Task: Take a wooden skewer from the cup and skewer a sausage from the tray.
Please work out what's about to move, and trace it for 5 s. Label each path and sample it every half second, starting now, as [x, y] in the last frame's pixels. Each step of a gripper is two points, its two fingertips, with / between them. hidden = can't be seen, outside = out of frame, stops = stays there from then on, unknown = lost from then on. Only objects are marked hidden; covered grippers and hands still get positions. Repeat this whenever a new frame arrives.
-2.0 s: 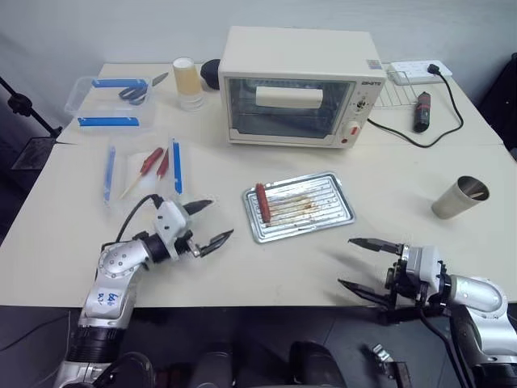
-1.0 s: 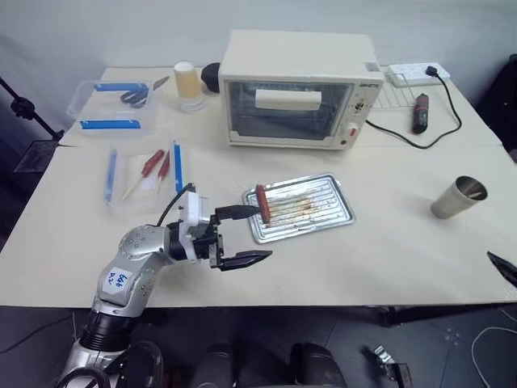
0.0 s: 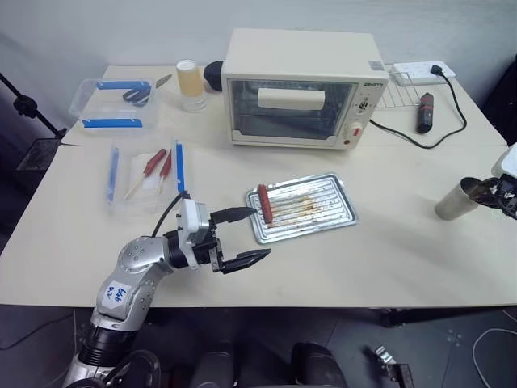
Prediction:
wooden skewer: [467, 201] [467, 200] [507, 162] [330, 191] [301, 184] [292, 185] [282, 183] [192, 207] [177, 209] [184, 207] [190, 205]
left gripper: [258, 210]/[272, 251] [258, 209]/[272, 250] [257, 206]/[271, 247] [270, 171]/[288, 212] [300, 161]/[320, 204] [289, 172]/[302, 196] [274, 184]/[280, 192] [193, 205]/[198, 210] [180, 208]/[185, 212] [186, 206]/[191, 210] [191, 204]/[196, 208]
right gripper: [470, 190]/[469, 196] [471, 192]/[469, 196] outside [377, 163]/[378, 168] [330, 165]/[330, 170] [336, 172]/[335, 186] [346, 179]/[342, 204] [326, 189]/[317, 219] [297, 191]/[284, 214] [288, 194]/[278, 212] [279, 198]/[271, 209]

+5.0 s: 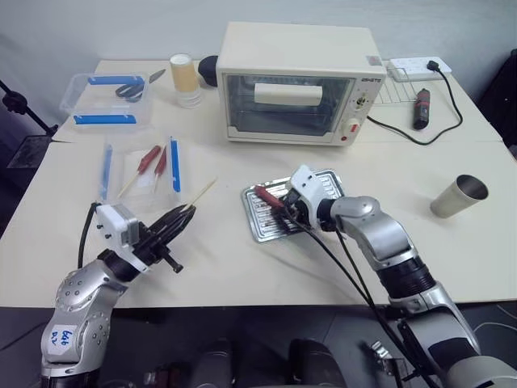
wooden skewer: [190, 205] [195, 217] [199, 231] [212, 243] [223, 247] [233, 250] [235, 251] [240, 251] [254, 249] [258, 248] [260, 247]
red sausage: [271, 199] [278, 206] [287, 214] [293, 223] [291, 229] [288, 234] [287, 237] [288, 239] [301, 237] [307, 237] [310, 237]
left gripper: [191, 204]/[196, 208] [198, 215]/[202, 219] [203, 228]/[207, 233] [213, 240]/[217, 247] [223, 245]/[227, 251] [231, 248]/[235, 255] [233, 249]/[237, 255] [239, 249]/[242, 256] [252, 247]/[256, 253] [256, 246]/[260, 253] [258, 245]/[261, 251]
right gripper: [279, 198]/[271, 209] [280, 203]/[275, 215] [284, 209]/[282, 221] [288, 218]/[288, 231] [285, 224]/[286, 237] [282, 229]/[284, 242] [280, 232]/[283, 245] [278, 235]/[281, 247] [273, 240]/[276, 251] [275, 241]/[278, 251] [281, 239]/[283, 248]

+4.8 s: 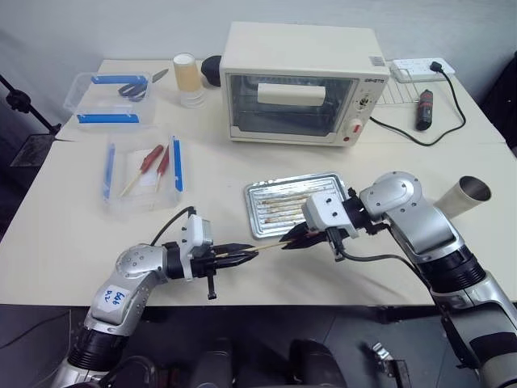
wooden skewer: [257, 249] [264, 245] [265, 249] [257, 254] [252, 255] [252, 255] [252, 253] [258, 249] [265, 247] [268, 246] [277, 242]
red sausage: [308, 237] [314, 237] [315, 247] [305, 251] [299, 250] [299, 250] [299, 247] [304, 244] [309, 242] stops
left gripper: [255, 247]/[258, 253] [262, 242]/[265, 249] [263, 246]/[266, 253] [254, 252]/[258, 258] [250, 253]/[253, 259] [250, 253]/[253, 259] [250, 251]/[253, 257] [256, 247]/[259, 253] [262, 245]/[265, 251] [265, 243]/[268, 250] [273, 239]/[277, 246]
right gripper: [279, 240]/[281, 248] [284, 238]/[285, 247] [272, 238]/[276, 255] [282, 234]/[290, 261] [291, 232]/[297, 261] [292, 240]/[295, 257] [295, 241]/[296, 252] [300, 239]/[300, 249] [303, 238]/[303, 248] [304, 237]/[303, 247] [307, 236]/[307, 245]

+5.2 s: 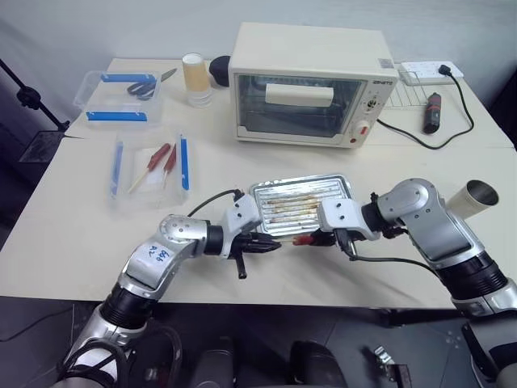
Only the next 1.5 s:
wooden skewer: [281, 241] [280, 246] [200, 224] [100, 154]
red sausage: [313, 239] [311, 244] [230, 210] [105, 120]
left gripper: [277, 238]/[282, 245] [277, 243]/[281, 250] [197, 225]/[202, 229] [99, 159]/[107, 157]
right gripper: [309, 235]/[309, 245] [306, 239]/[307, 250] [327, 198]/[326, 241] [351, 179]/[336, 225]

